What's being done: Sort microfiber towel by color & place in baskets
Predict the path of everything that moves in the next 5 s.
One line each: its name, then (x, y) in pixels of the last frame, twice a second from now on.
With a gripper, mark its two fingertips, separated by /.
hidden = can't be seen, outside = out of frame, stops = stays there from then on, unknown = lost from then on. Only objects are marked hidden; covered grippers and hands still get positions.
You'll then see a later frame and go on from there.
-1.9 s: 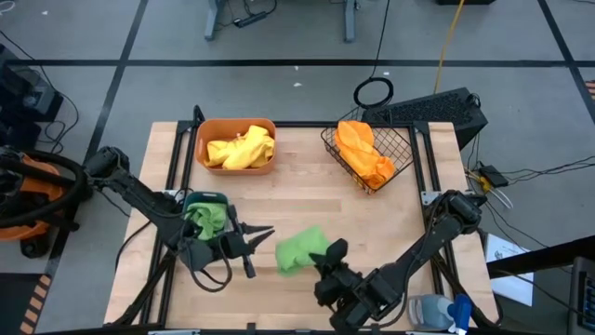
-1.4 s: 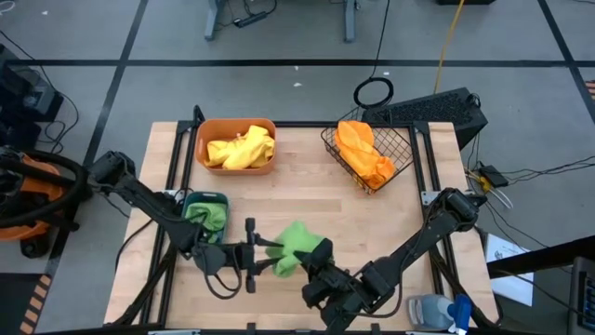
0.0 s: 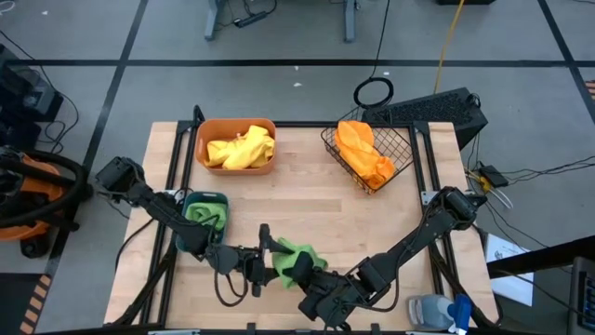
green microfiber towel: (295, 262) (291, 263) (286, 259) (281, 259) (279, 258) (289, 259) (289, 260) (287, 258) (286, 258) (286, 258) (281, 256)
robot's left gripper: (294, 251)/(291, 270) (293, 262)/(292, 264) (286, 258)/(286, 260) (274, 257)/(274, 259) (277, 255)/(277, 258) (288, 255)/(288, 258) (293, 255)/(291, 270) (294, 250)/(292, 273) (294, 252)/(291, 272) (293, 259)/(293, 262) (286, 263)/(286, 266)
robot's right gripper: (284, 274)/(284, 274) (287, 276)/(286, 270) (311, 279)/(310, 261) (308, 266)/(309, 254) (301, 263)/(302, 254) (294, 268)/(294, 261) (293, 266)/(294, 260) (289, 261)/(290, 254) (285, 262)/(287, 255) (285, 267)/(288, 253) (297, 264)/(301, 246)

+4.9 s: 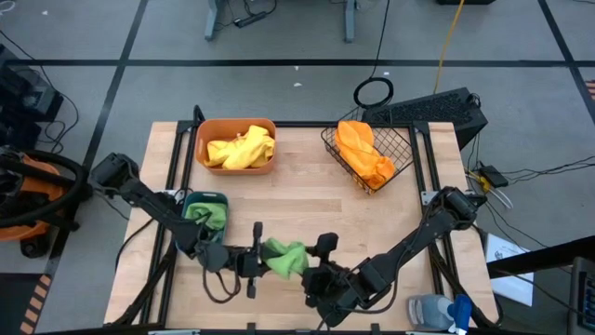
green microfiber towel: (285, 258) (259, 245) (218, 216) (202, 229) (205, 232) stops
robot's left gripper: (289, 261)/(288, 264) (265, 244)/(265, 247) (223, 218)/(225, 221) (203, 215)/(206, 217) (205, 220)/(216, 230) (197, 224)/(210, 236) (202, 226)/(210, 240) (215, 229)/(215, 229) (219, 230)/(220, 230) (209, 224)/(210, 224) (216, 234)/(217, 234)
robot's right gripper: (294, 265)/(298, 247) (310, 270)/(312, 252) (314, 271)/(316, 253) (315, 271)/(316, 253) (312, 266)/(314, 248) (313, 267)/(315, 250) (313, 267)/(315, 249) (313, 267)/(315, 249) (313, 265)/(314, 248) (314, 266)/(315, 248) (316, 269)/(317, 251)

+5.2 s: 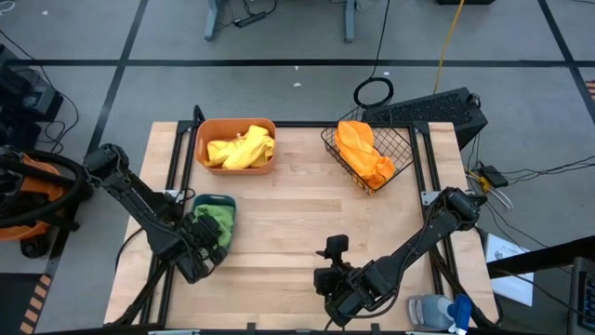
robot's left gripper: (220, 231)/(221, 232) (225, 233)/(226, 234) (254, 245)/(254, 246) (274, 255)/(273, 256) (271, 241)/(271, 242) (254, 232)/(254, 233) (243, 222)/(243, 223) (237, 215)/(237, 216) (231, 211)/(231, 212) (230, 205)/(230, 206) (230, 201)/(230, 202)
robot's right gripper: (316, 269)/(317, 252) (310, 268)/(311, 253) (321, 261)/(321, 260) (341, 260)/(341, 260) (349, 249)/(349, 249) (360, 243)/(360, 243) (359, 236)/(359, 236) (355, 227)/(355, 227) (354, 223)/(354, 223) (356, 212)/(356, 212) (362, 215)/(362, 215)

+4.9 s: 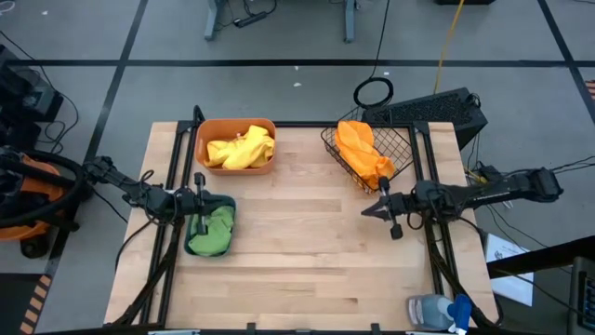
robot's right gripper: (360, 213)/(360, 213) (368, 212)/(368, 212) (373, 204)/(373, 204) stops

